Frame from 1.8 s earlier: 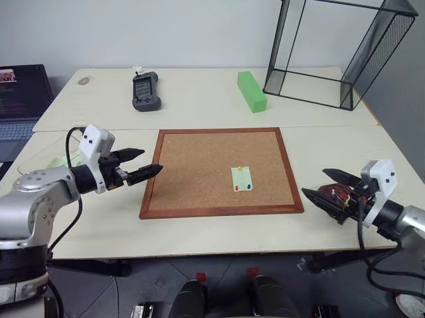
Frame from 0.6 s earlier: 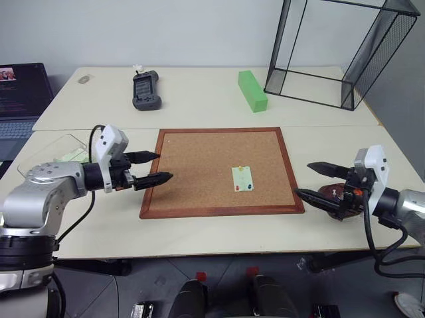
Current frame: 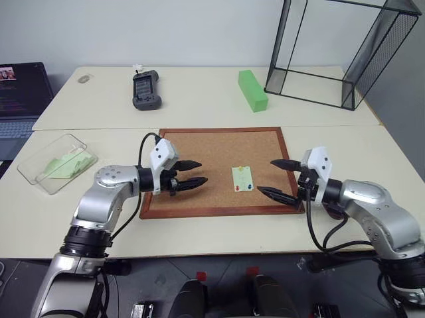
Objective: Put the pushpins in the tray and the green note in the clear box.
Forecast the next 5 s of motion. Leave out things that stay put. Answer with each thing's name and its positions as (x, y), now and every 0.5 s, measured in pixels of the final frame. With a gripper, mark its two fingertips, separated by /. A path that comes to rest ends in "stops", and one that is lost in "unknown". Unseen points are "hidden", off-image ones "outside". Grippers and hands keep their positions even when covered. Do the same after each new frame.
left gripper: (202, 164)/(208, 179) (213, 165)/(213, 167) (216, 171)/(216, 173) (218, 176)/(218, 178) (218, 176)/(218, 178) (218, 176)/(218, 178) (218, 175)/(218, 177) stops
right gripper: (270, 162)/(256, 187) (258, 153)/(242, 175) (247, 156)/(233, 176) (238, 160)/(227, 176) (236, 164)/(232, 169) (232, 163)/(231, 165) (232, 161)/(231, 164) (234, 160)/(234, 163) (236, 157)/(236, 160) (267, 157)/(266, 159) (322, 170)/(322, 173)

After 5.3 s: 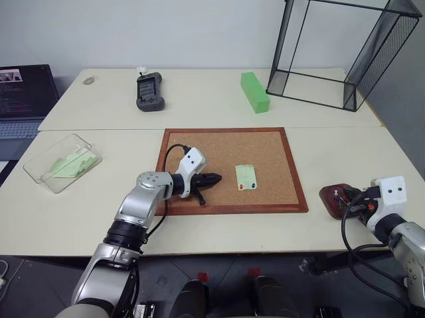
yellow pushpin: hidden hidden (323, 195) (312, 195) (312, 195) hidden hidden hidden hidden (311, 196) (311, 196)
right gripper: (344, 187)/(343, 189) (342, 183)/(338, 185) (339, 179)/(331, 179) (344, 180)/(335, 180) (306, 171)/(299, 178) (257, 179)/(252, 190) (248, 179)/(245, 187) (246, 182)/(246, 184) (278, 174)/(277, 177) (309, 167)/(308, 170) (335, 184)/(332, 186)

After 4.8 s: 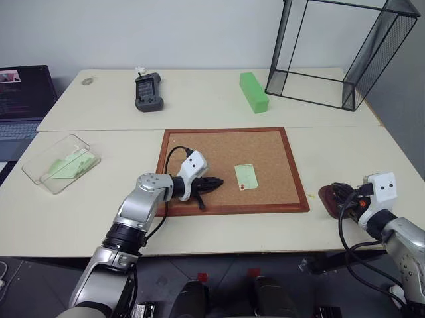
green paper note: (246, 178) (247, 178) (248, 178) (248, 178) (248, 178) (246, 177) (246, 177) (248, 174) (254, 162) (263, 155) (259, 145)
left gripper: (224, 180)/(224, 182) (225, 180)/(225, 182) (225, 180)/(225, 182) (225, 180)/(225, 182) (225, 180)/(225, 182) (224, 180)/(224, 182) (224, 181)/(224, 183) (225, 181)/(225, 183) (226, 176)/(227, 178) (227, 153)/(229, 157) (239, 141)/(238, 152)
right gripper: (333, 184)/(331, 185) (336, 185)/(334, 187) (344, 185)/(338, 188) (314, 180)/(309, 184) (252, 185)/(248, 193) (239, 180)/(236, 185) (235, 181)/(234, 184) (237, 179)/(237, 181) (243, 166)/(242, 169) (251, 160)/(251, 162) (247, 156)/(246, 159)

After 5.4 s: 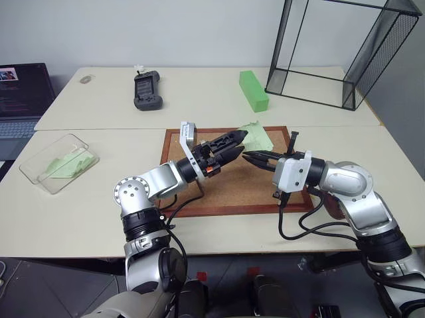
green paper note: (256, 138) (249, 139) (247, 138) (238, 141) (227, 144) (247, 155) (265, 175) (276, 187) (274, 185) (235, 174) (150, 157)
left gripper: (248, 132)/(244, 147) (249, 135)/(246, 142) (248, 138)/(247, 141) (239, 141)/(238, 143) (227, 143)/(227, 145) (248, 154)/(248, 156) (266, 174)/(265, 176) (276, 185)/(275, 187) (275, 184)/(274, 186) (235, 172)/(235, 174) (150, 156)/(152, 158)
right gripper: (243, 152)/(242, 156) (237, 154)/(235, 157) (235, 152)/(234, 155) (248, 150)/(247, 153) (264, 147)/(264, 150) (310, 162)/(309, 165) (331, 181)/(329, 184) (344, 187)/(337, 193) (347, 183)/(335, 184) (327, 168)/(315, 173) (288, 154)/(278, 171)

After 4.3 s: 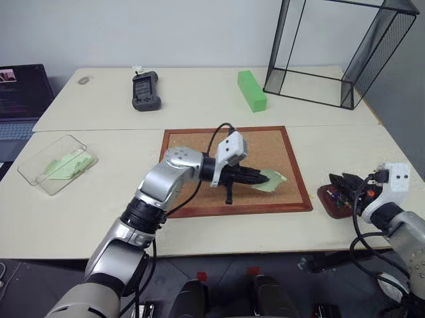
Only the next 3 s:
green paper note: (269, 181) (184, 164) (99, 147) (42, 136) (46, 150) (60, 149) (64, 146)
left gripper: (269, 178)/(269, 180) (184, 163)/(185, 164) (99, 147)/(101, 148) (41, 136)/(46, 136) (36, 140)/(51, 139) (22, 142)/(58, 138) (68, 132)/(110, 131)
right gripper: (343, 174)/(329, 174) (304, 160)/(292, 172) (265, 146)/(255, 170) (241, 138)/(233, 170) (242, 138)/(233, 168) (242, 133)/(232, 163) (258, 138)/(243, 163)

